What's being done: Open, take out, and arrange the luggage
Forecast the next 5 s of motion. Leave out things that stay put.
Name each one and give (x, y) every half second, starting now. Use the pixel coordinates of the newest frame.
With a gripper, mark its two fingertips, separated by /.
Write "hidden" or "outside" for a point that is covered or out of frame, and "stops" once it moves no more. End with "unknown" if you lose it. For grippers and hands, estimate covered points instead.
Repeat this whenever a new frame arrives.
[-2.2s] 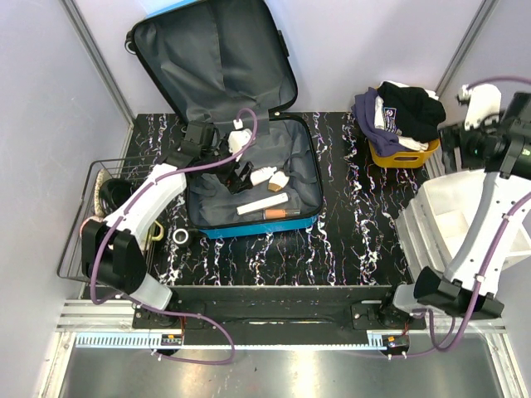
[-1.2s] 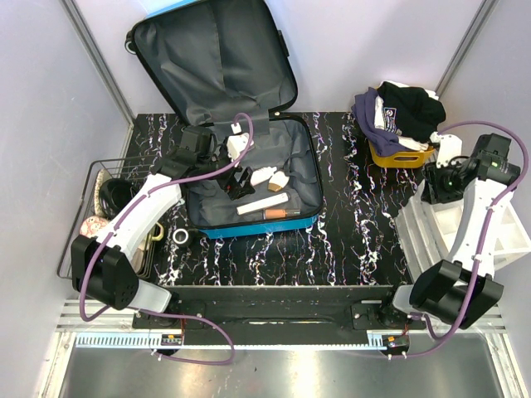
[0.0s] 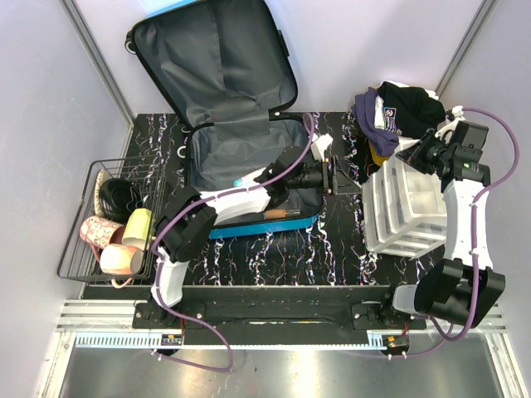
white plastic drawer organizer: (415, 201) (411, 202) (410, 202) (410, 202) (409, 202) (414, 203) (427, 205) stops
robot's left gripper: (351, 190)/(360, 189) (375, 196)/(378, 192) (383, 194)/(386, 190) (388, 192)/(391, 187) (390, 193)/(391, 189) (369, 188)/(369, 188) (352, 186)/(353, 183) (280, 160)/(298, 173) (258, 187)/(267, 204) (268, 193)/(274, 207) (276, 199)/(278, 206)
robot's right gripper: (399, 156)/(399, 156) (398, 158)/(398, 158) (398, 159)/(398, 159) (397, 159)/(397, 159) (395, 159)/(395, 159) (396, 159)/(396, 159) (399, 166)/(399, 166) (393, 167)/(423, 169) (389, 146)/(421, 142) (382, 146)/(411, 144) (381, 146)/(410, 145)

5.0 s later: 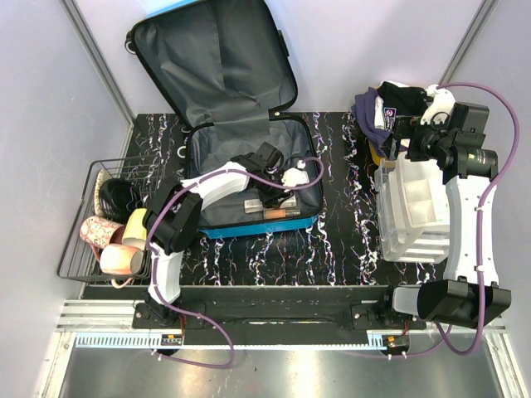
long white box: (270, 204) (272, 178) (286, 129) (299, 130) hidden hidden hidden hidden hidden hidden hidden
robot's left gripper: (276, 198)/(278, 207) (277, 175)/(279, 180) (288, 116)/(291, 117) (301, 120)/(302, 120) (285, 128)/(293, 129) (260, 155)/(276, 163) (258, 157)/(274, 166) (257, 156)/(273, 166) (257, 158)/(273, 166) (259, 161)/(275, 170) (253, 162)/(273, 170)
robot's right gripper: (381, 146)/(410, 145) (378, 145)/(404, 143) (326, 144)/(343, 142) (291, 141)/(304, 138) (315, 148)/(316, 147) (373, 193)/(374, 192) (393, 202)/(394, 202) (392, 195)/(403, 194) (382, 192)/(401, 189) (363, 197)/(371, 194) (386, 203)/(393, 199)

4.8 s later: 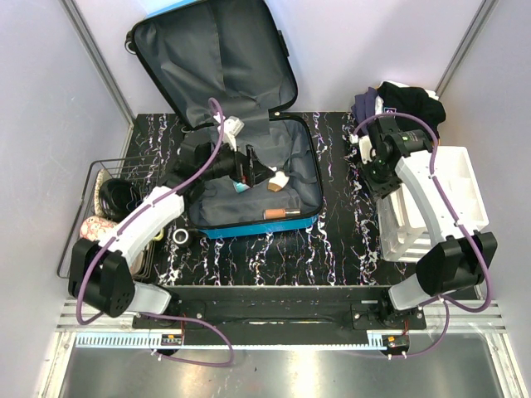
white, pink and teal spray bottle: (255, 178) (255, 178) (255, 179) (257, 178) (258, 160) (268, 143) (281, 141) (292, 143) (403, 155) (474, 179) (487, 175)
robot's left gripper: (257, 164)/(274, 172) (244, 164)/(263, 176) (245, 167)/(255, 182) (252, 182)/(258, 193) (250, 175)/(257, 182) (267, 143)/(274, 150) (281, 144)/(286, 152) (283, 147)/(290, 159) (270, 158)/(282, 175) (273, 163)/(285, 179) (272, 168)/(284, 183)
robot's right gripper: (375, 200)/(381, 197) (380, 199)/(397, 188) (346, 171)/(373, 160) (339, 154)/(367, 147) (331, 142)/(356, 138) (293, 126)/(309, 126) (272, 131)/(285, 129) (279, 137)/(286, 135) (399, 137)/(415, 136) (493, 165)/(509, 177) (494, 160)/(509, 171)

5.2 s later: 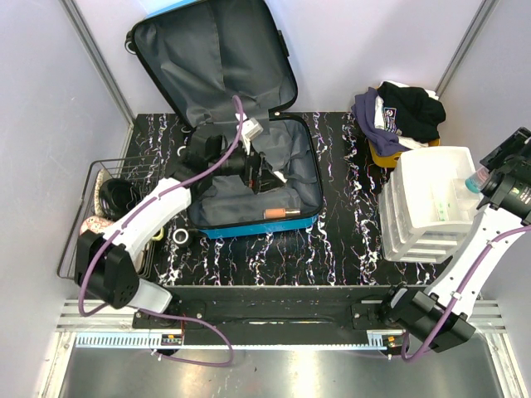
white, pink and teal spray bottle: (490, 171) (481, 174) (474, 177) (473, 178) (473, 179) (473, 179) (473, 179) (473, 179) hidden (473, 179) (473, 179)
small white bottle with tan cap: (275, 181) (275, 181) (275, 181) (275, 181) (275, 181) (274, 180) (272, 180) (269, 167) (270, 138) (280, 131) (283, 128)
robot's left gripper: (273, 168)/(285, 183) (274, 173)/(286, 186) (270, 172)/(284, 184) (257, 152)/(273, 168) (256, 161)/(267, 176) (268, 173)/(282, 186) (265, 177)/(279, 188) (262, 178)/(274, 188) (259, 133)/(274, 144) (274, 132)/(287, 145) (275, 126)/(289, 139)
robot's right gripper: (498, 155)/(514, 166) (490, 152)/(507, 161) (481, 160)/(497, 169) (464, 158)/(495, 171) (454, 130)/(489, 138) (441, 122)/(475, 128) (440, 116)/(474, 122) (413, 115)/(442, 119) (339, 112)/(360, 112) (287, 124)/(304, 123) (283, 122)/(290, 122)

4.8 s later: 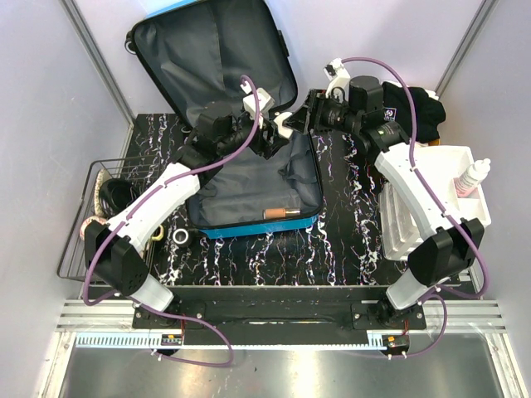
small white bottle with tan cap: (282, 128) (286, 129) (402, 149) (421, 165) (436, 180) hidden (447, 189) stops
robot's left gripper: (275, 126)/(289, 139) (273, 124)/(292, 143) (273, 139)/(291, 159) (279, 149)/(294, 169) (280, 161)/(294, 180) (281, 162)/(294, 182) (282, 164)/(295, 183) (281, 168)/(294, 186) (269, 187)/(278, 207) (254, 209)/(257, 222) (252, 202)/(253, 204)
robot's right gripper: (284, 123)/(295, 122) (290, 124)/(290, 124) (400, 135)/(400, 135) (437, 181)/(437, 181) (440, 169)/(440, 169) (460, 170)/(460, 170) (454, 179)/(456, 179) (446, 168)/(473, 173) (446, 129)/(481, 132) (400, 124)/(428, 123) (366, 138)/(388, 135)

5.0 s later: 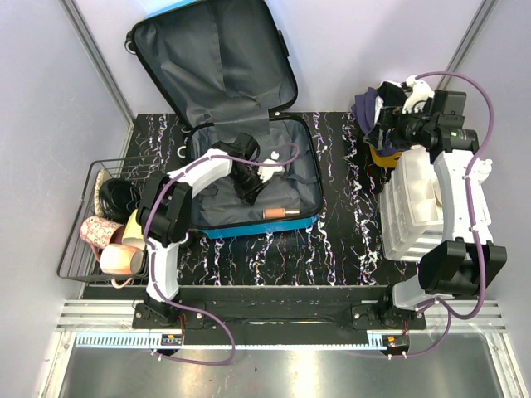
orange cosmetic tube with dark cap: (281, 213) (281, 213) (281, 213) (281, 213) (279, 211) (273, 208) (265, 180) (257, 156) (258, 150) (263, 153) (267, 153)
robot's left gripper: (252, 202)/(253, 203) (230, 205)/(235, 220) (229, 213)/(230, 216) (261, 191)/(265, 201) (294, 209)/(298, 223) (285, 202)/(288, 208) (270, 167)/(274, 173) (265, 140)/(271, 142) (263, 127)/(268, 127) (271, 129)/(275, 130) (268, 125)/(279, 128)
robot's right gripper: (365, 139)/(388, 135) (331, 157)/(347, 152) (313, 175)/(326, 169) (315, 179)/(319, 177) (317, 179)/(317, 179) (318, 180)/(318, 180) (319, 182)/(319, 182) (308, 168)/(322, 160) (270, 155)/(284, 148) (259, 150)/(267, 147) (262, 149)/(266, 147)

